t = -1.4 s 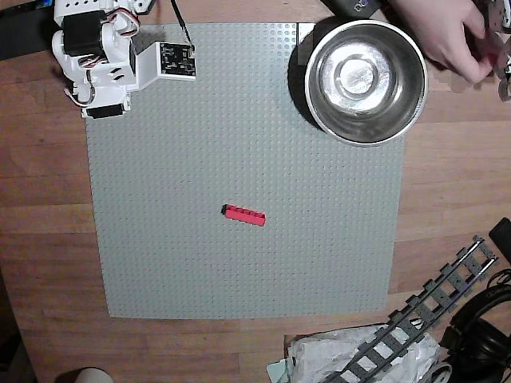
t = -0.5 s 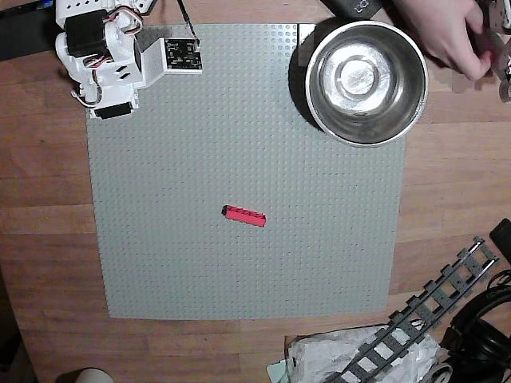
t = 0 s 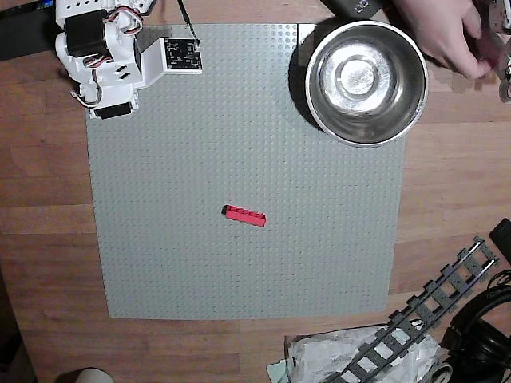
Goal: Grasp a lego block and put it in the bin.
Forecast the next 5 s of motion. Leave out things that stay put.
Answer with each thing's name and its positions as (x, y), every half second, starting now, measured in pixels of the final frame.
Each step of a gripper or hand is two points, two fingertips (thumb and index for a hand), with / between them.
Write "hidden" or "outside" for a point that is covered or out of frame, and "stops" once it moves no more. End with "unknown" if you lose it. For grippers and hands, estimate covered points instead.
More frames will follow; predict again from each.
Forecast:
white robot gripper: (124, 106)/(122, 98) (124, 106)/(122, 98) (124, 106)/(122, 98) (135, 133)/(134, 124) (153, 178)/(154, 168) (176, 214)/(177, 185) (231, 230)/(229, 193) (243, 227)/(248, 190) (241, 225)/(249, 194) (240, 222)/(244, 207) (254, 219)/(255, 203)
human hand: (477, 76)/(488, 63) (489, 83)/(495, 64) (500, 91)/(502, 65) outside outside outside outside outside outside outside outside

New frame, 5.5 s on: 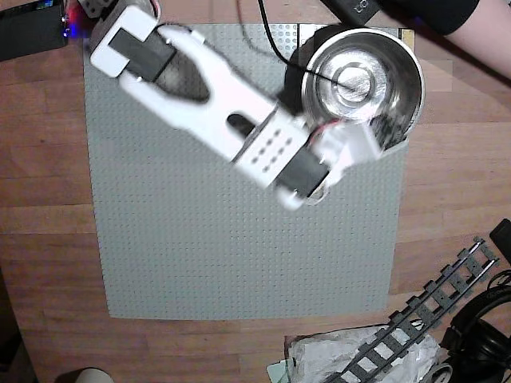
white robot gripper: (312, 152)/(306, 138) (327, 123)/(316, 108) (343, 94)/(327, 78) (332, 138)/(317, 119) (252, 235)/(245, 208) (132, 232)/(133, 207) (107, 166)/(109, 154) (100, 137)/(102, 128) (97, 117)/(98, 109) stops
human hand: outside outside outside outside outside outside (509, 105)/(501, 102) (500, 98)/(490, 78) (486, 90)/(476, 48) (484, 88)/(474, 41) (484, 88)/(475, 40)

